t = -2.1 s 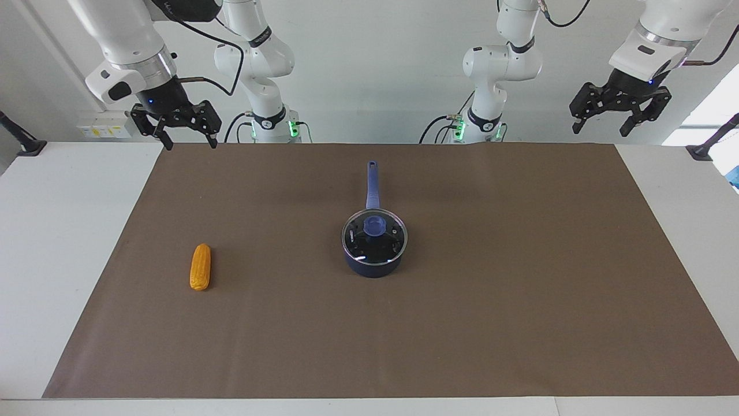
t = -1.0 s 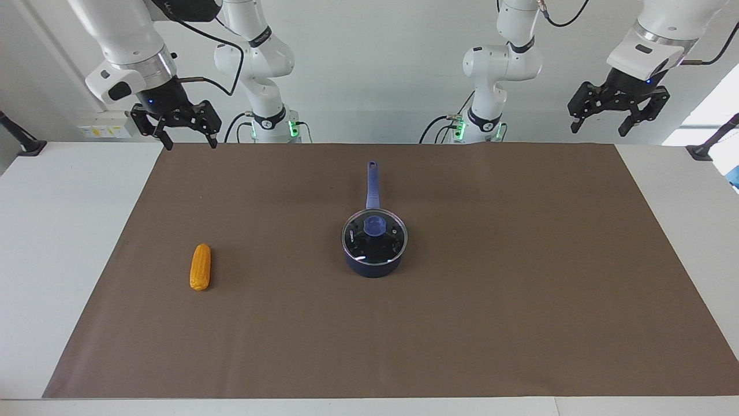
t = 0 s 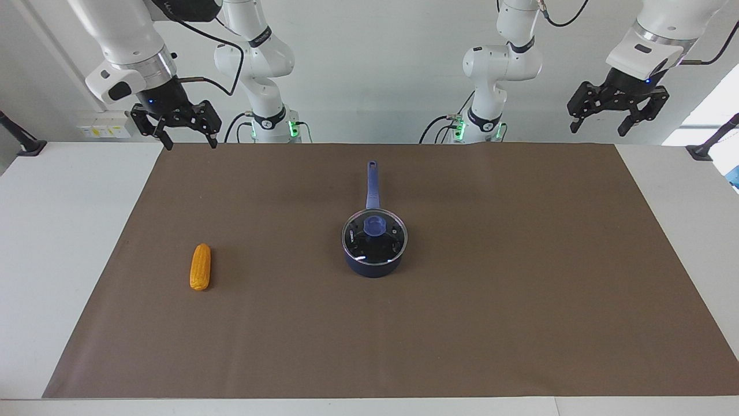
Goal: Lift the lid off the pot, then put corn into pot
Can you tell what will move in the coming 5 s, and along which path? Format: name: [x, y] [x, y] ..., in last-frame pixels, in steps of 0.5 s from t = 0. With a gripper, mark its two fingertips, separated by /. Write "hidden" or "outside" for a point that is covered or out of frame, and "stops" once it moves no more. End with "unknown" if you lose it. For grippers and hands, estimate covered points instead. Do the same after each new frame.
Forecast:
yellow corn cob: [200, 267] [200, 267] [200, 267] [200, 267] [200, 267] [200, 267] [200, 267] [199, 266] [193, 260] [190, 239] [195, 231]
robot's left gripper: [576, 129]/[621, 132] [571, 129]/[615, 132] [552, 130]/[597, 136] [497, 149]/[540, 156] [442, 177]/[482, 184] [393, 201]/[430, 205] [370, 212]/[405, 214] [362, 223]/[397, 225] [356, 224]/[390, 227] stops
robot's right gripper: [171, 147]/[213, 145] [171, 147]/[213, 145] [171, 147]/[212, 145] [165, 164]/[206, 163] [165, 226]/[203, 225] [173, 271]/[208, 271] [179, 281]/[212, 281] [190, 285]/[205, 284] [183, 280]/[199, 278] [181, 252]/[198, 249] [187, 250]/[204, 247]

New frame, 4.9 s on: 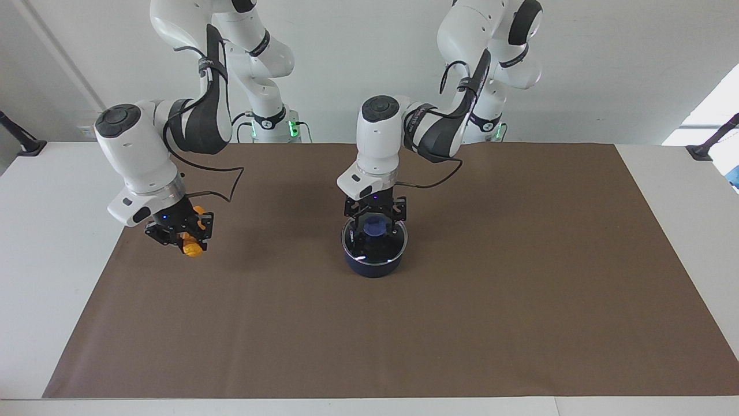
yellow corn cob: [194, 231] [197, 230] [204, 220] [221, 206] [268, 202] [319, 209] [363, 231] [372, 238] stops
glass lid with blue knob: [374, 236] [374, 236] [375, 235] [389, 237] [436, 255] [483, 269] [526, 277] [547, 272] [557, 270] stops
robot's left gripper: [359, 226]/[391, 229] [364, 229]/[385, 231] [364, 229]/[386, 230] [372, 226]/[395, 227] [418, 245]/[442, 244] [473, 260]/[497, 259] [519, 270]/[543, 271] [543, 264]/[566, 266] [553, 262]/[575, 264] [551, 266]/[572, 267] [550, 267]/[574, 269]
robot's right gripper: [186, 250]/[203, 247] [188, 249]/[206, 246] [196, 236]/[214, 234] [207, 225]/[224, 223] [255, 220]/[272, 220] [310, 220]/[326, 221] [357, 247]/[373, 248] [369, 251]/[384, 252] stops

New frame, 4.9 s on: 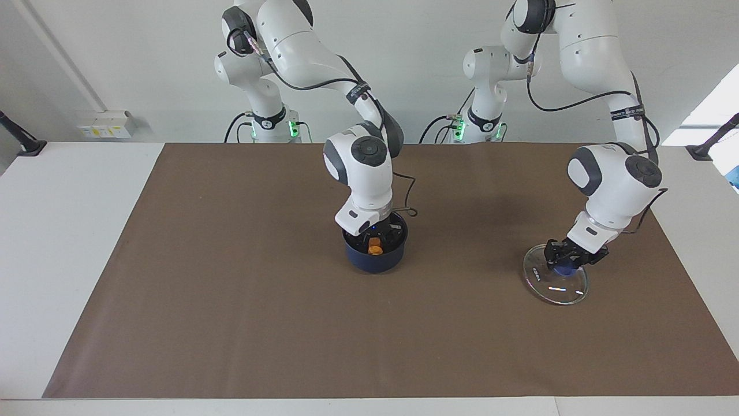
robot's left gripper: [551, 268]/[572, 269] [548, 267]/[581, 269] [561, 264]/[598, 267] [581, 232]/[623, 236] [580, 197]/[624, 202] [578, 180]/[622, 186] [575, 143]/[620, 148] [569, 131]/[613, 134] stops
robot's right gripper: [367, 251]/[381, 251] [365, 249]/[379, 249] [357, 247]/[389, 245] [352, 232]/[387, 230] [291, 212]/[330, 211] [207, 172]/[250, 170] [194, 142]/[238, 140] [174, 138]/[216, 138] [157, 124]/[199, 126] stops

